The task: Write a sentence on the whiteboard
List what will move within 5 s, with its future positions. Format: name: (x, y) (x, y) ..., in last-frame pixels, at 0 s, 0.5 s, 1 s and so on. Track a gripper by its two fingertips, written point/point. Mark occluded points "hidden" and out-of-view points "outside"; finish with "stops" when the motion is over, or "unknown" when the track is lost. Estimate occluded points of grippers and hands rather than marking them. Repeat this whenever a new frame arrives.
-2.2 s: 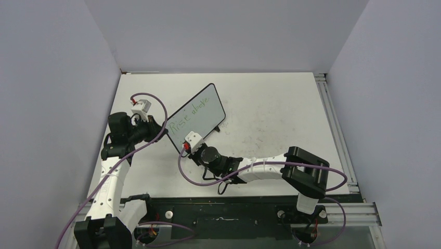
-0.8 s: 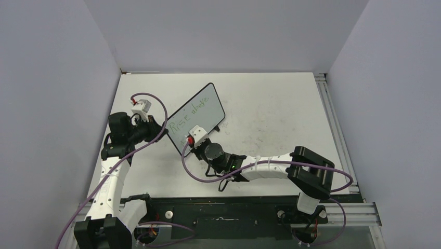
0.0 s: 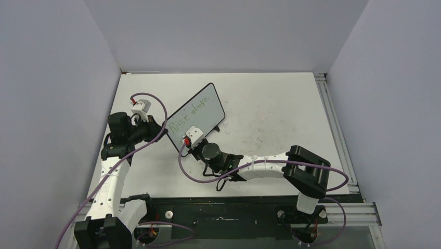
white marker pen: (190, 143) (190, 143) (191, 143) hidden hidden hidden hidden (200, 142) (204, 136) (201, 136) (200, 137)
robot's right gripper: (188, 141)/(190, 139) (188, 142)/(191, 139) (189, 144)/(192, 141) (192, 147)/(194, 145) (194, 148)/(196, 146) (194, 148)/(196, 146) (195, 146)/(197, 144) (199, 139)/(201, 137) (202, 133)/(205, 131) stops

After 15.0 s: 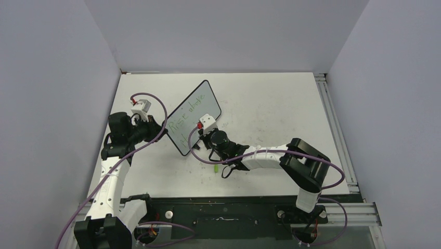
robot's right gripper: (202, 132)/(204, 130) (200, 128)/(202, 126) (200, 128)/(202, 126) (200, 125)/(203, 123) (200, 123)/(203, 121) (200, 124)/(203, 122) (203, 129)/(205, 127) (204, 131)/(207, 129) (204, 130)/(206, 129) (202, 127)/(204, 125) (199, 124)/(202, 122)

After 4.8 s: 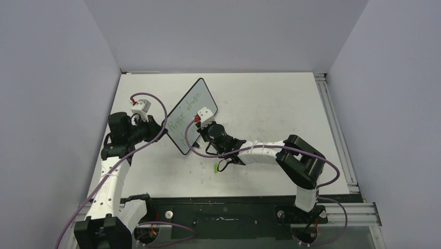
white marker pen: (198, 125) (198, 125) (202, 124) (206, 123) (210, 122) (210, 123) (209, 124) (217, 121) (226, 120) (236, 120) (247, 123)
robot's left gripper: (166, 129)/(167, 129) (166, 129)/(167, 129) (166, 129)/(167, 129) (166, 129)/(167, 129) (166, 129)/(167, 129) (166, 129)/(167, 129) (166, 129)/(167, 129) (164, 129)/(169, 130) (151, 126)/(166, 127) (147, 124)/(163, 126) (192, 137)/(206, 141)
robot's right gripper: (199, 125)/(202, 123) (198, 123)/(200, 122) (203, 121)/(205, 119) (210, 116)/(213, 114) (208, 121)/(210, 120) (208, 125)/(211, 123) (208, 125)/(211, 123) (217, 118)/(220, 117) (220, 119)/(223, 118) (235, 119)/(238, 118) (244, 123)/(247, 122)

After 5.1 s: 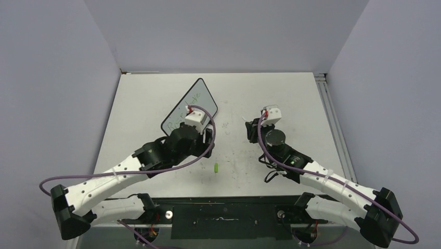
white marker pen: (249, 124) (256, 124) (256, 124) (256, 124) (256, 125) (256, 125) (260, 117) (263, 111) (239, 133) (232, 144) (231, 146)
green marker cap: (216, 168) (216, 168) hidden hidden hidden hidden hidden (208, 135) (211, 152) (212, 158) (212, 158)
robot's left gripper: (199, 139)/(213, 143) (209, 153)/(222, 155) (215, 163)/(225, 165) (214, 167)/(221, 169) (214, 167)/(218, 168) (211, 169)/(215, 170) (211, 165)/(213, 166) (205, 137)/(207, 138) (208, 152)/(209, 155) (209, 159)/(210, 161) (210, 158)/(210, 161)
robot's right gripper: (247, 122)/(250, 122) (254, 122)/(258, 122) (254, 122)/(258, 122) (254, 122)/(258, 122) (254, 123)/(258, 123) (254, 124)/(257, 123) (251, 122)/(255, 122) (263, 108)/(265, 108) (241, 131)/(242, 130) (234, 142)/(234, 141) (233, 144)/(234, 143)

